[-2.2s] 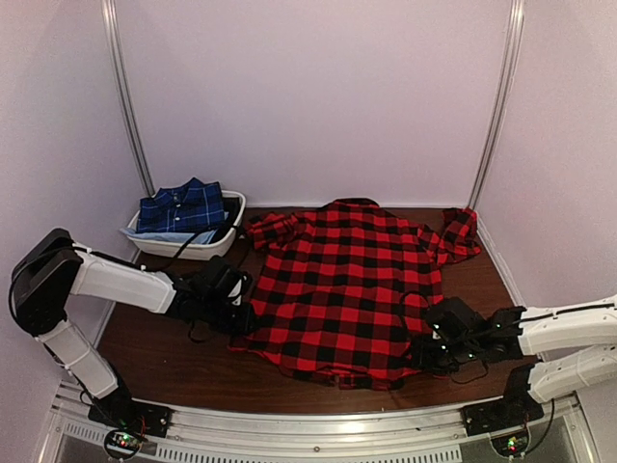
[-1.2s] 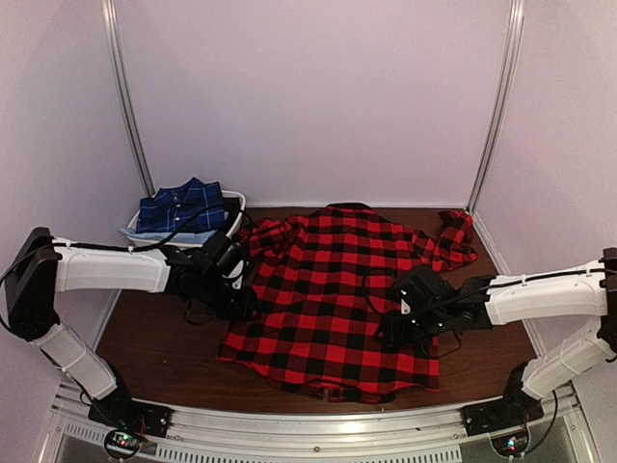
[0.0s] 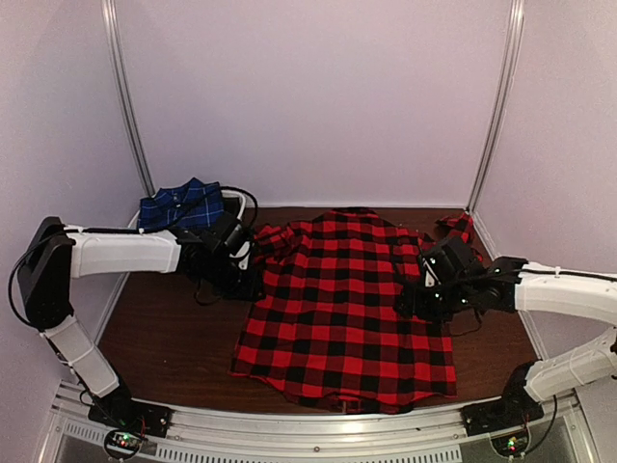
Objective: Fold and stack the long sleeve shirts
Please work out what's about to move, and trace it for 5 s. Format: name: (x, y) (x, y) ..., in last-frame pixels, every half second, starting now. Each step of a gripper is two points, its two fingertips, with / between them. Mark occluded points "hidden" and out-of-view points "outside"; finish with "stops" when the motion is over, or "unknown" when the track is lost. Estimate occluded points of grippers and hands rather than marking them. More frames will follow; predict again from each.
robot's left gripper: (250, 295)/(264, 296) (259, 274)/(274, 274) (263, 274)/(277, 274) (263, 271)/(278, 271) (266, 268)/(281, 269) (271, 272)/(285, 272) (273, 274)/(287, 274) (273, 275)/(287, 274) (274, 275)/(287, 275) (275, 275)/(289, 275) (290, 265)/(304, 264)
robot's right gripper: (394, 306)/(414, 310) (448, 229)/(467, 239) (457, 210)/(480, 226) (459, 216)/(469, 221) (446, 202)/(447, 202) (417, 241)/(433, 245) (382, 246)/(403, 245) (374, 283)/(394, 279) (382, 285)/(400, 281) (393, 268)/(394, 268) (361, 235)/(362, 235)

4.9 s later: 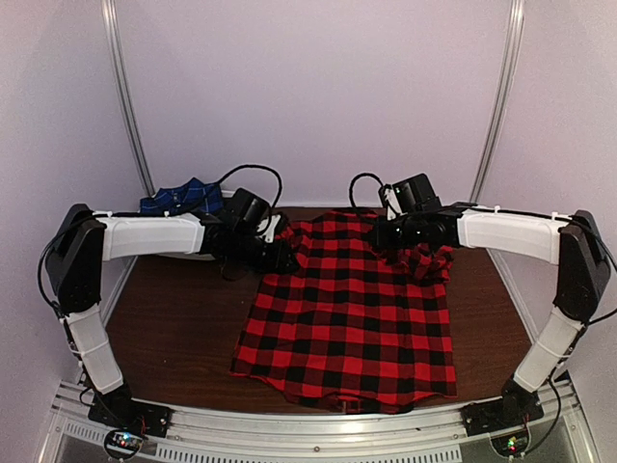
red and black plaid shirt: (346, 312) (345, 312) (345, 312) (345, 312) (345, 312) (345, 311) (344, 310) (341, 308) (331, 305) stops
robot's left gripper: (286, 269)/(299, 268) (296, 260)/(311, 258) (301, 271)/(319, 268) (293, 270)/(311, 267) (296, 272)/(311, 271) (307, 265)/(308, 265) (311, 233)/(311, 233) (283, 192)/(283, 192) (260, 177)/(260, 177) (263, 173)/(263, 173) (266, 163)/(266, 163)
robot's right gripper: (370, 237)/(371, 238) (337, 228)/(337, 229) (326, 243)/(342, 248) (366, 255)/(385, 258) (388, 266)/(408, 269) (406, 279)/(428, 281) (422, 307)/(446, 310) (427, 328)/(450, 332) (423, 348)/(447, 350) (433, 368)/(451, 370) (433, 352)/(433, 352)

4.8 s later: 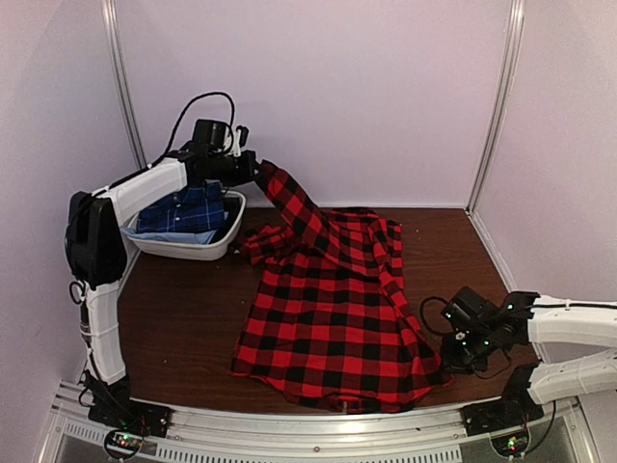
robot's left gripper: (264, 172)/(264, 172) (267, 145)/(267, 145) (265, 142)/(265, 142) (265, 148)/(265, 148) (260, 189)/(260, 189) (270, 192)/(270, 192) (319, 227)/(319, 227) (349, 269)/(349, 269) (369, 300)/(369, 300) (388, 327)/(388, 327) (389, 331)/(389, 331)
robot's right gripper: (440, 368)/(446, 369) (397, 343)/(397, 343) (359, 364)/(359, 364) (348, 366)/(357, 364) (367, 268)/(384, 271) (370, 229)/(379, 232) (360, 234)/(366, 236) (361, 226)/(368, 229) (378, 198)/(387, 202) (400, 224)/(410, 228) (405, 234)/(414, 238)

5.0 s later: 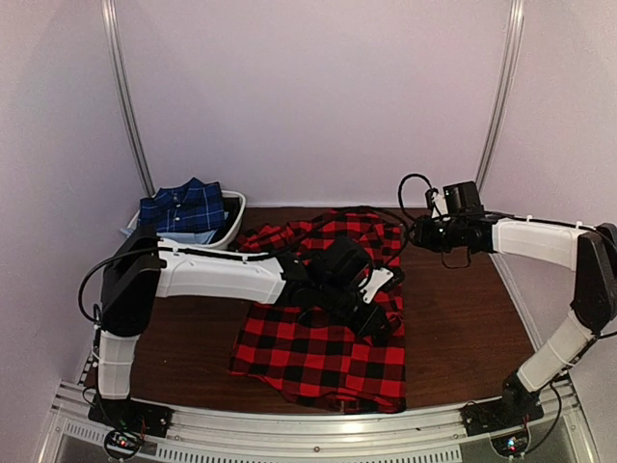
red and black plaid shirt: (327, 312) (327, 312) (327, 312) (327, 312) (327, 312) (327, 312) (337, 306) (355, 302) (362, 301) stops
robot's left gripper: (389, 331)/(389, 331) (384, 337)/(384, 337) (379, 338)/(393, 352) (322, 286)/(341, 290) (255, 296)/(277, 297) (242, 313)/(257, 314) (267, 325)/(270, 326) (297, 338)/(300, 339) (303, 351)/(307, 353) (288, 326)/(296, 328) (280, 315)/(288, 317)
robot's right gripper: (405, 234)/(414, 238) (407, 242)/(417, 245) (407, 243)/(417, 246) (399, 257)/(409, 260) (390, 256)/(400, 258) (393, 253)/(400, 255) (404, 251)/(405, 251) (428, 245)/(429, 245) (429, 244)/(442, 246) (393, 291)/(407, 292) (400, 331)/(417, 335)

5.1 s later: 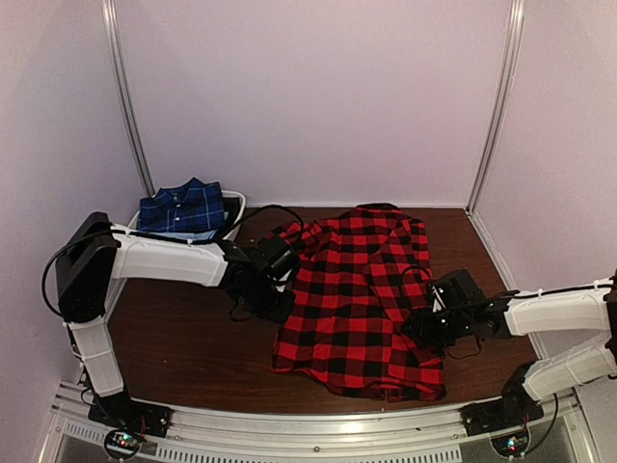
red and black plaid shirt: (362, 303) (370, 309) stops
robot's left gripper: (279, 314)/(287, 316) (277, 312)/(285, 314) (269, 241)/(282, 241) (268, 242)/(283, 241) (279, 250)/(294, 248) (290, 245)/(299, 243) (307, 238)/(308, 238) (325, 269)/(327, 269) (318, 284)/(328, 285) (308, 273)/(319, 274) (305, 275)/(315, 275)
robot's right gripper: (400, 330)/(419, 336) (418, 335)/(441, 344) (405, 290)/(429, 298) (387, 262)/(412, 266) (381, 259)/(406, 263) (380, 259)/(405, 263) (372, 257)/(397, 261) (349, 257)/(371, 264) (339, 265)/(358, 275) (335, 278)/(351, 287) (329, 286)/(344, 296)

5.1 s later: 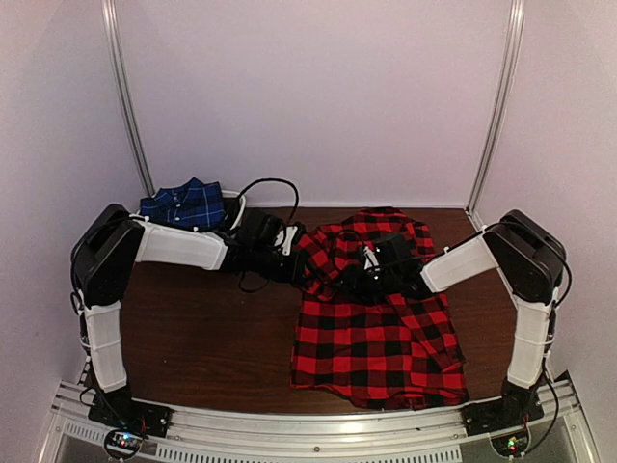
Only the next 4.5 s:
red and black plaid shirt: (374, 312) (374, 312) (373, 309) (372, 306) (371, 303) (373, 300) (375, 299) (381, 303) (387, 306) (390, 306)
robot's left gripper: (305, 275)/(315, 275) (303, 277)/(313, 277) (284, 295)/(295, 295) (278, 344)/(291, 345) (288, 382)/(298, 384) (277, 373)/(277, 373) (287, 354)/(287, 354) (317, 358)/(317, 358) (335, 367)/(335, 367) (343, 370)/(343, 370)
robot's right gripper: (328, 286)/(343, 295) (325, 281)/(338, 290) (331, 278)/(334, 280) (334, 248)/(334, 249) (338, 211)/(338, 211) (353, 173)/(353, 173) (380, 159)/(381, 159) (424, 149)/(424, 149) (443, 169)/(444, 170) (460, 164)/(460, 165)

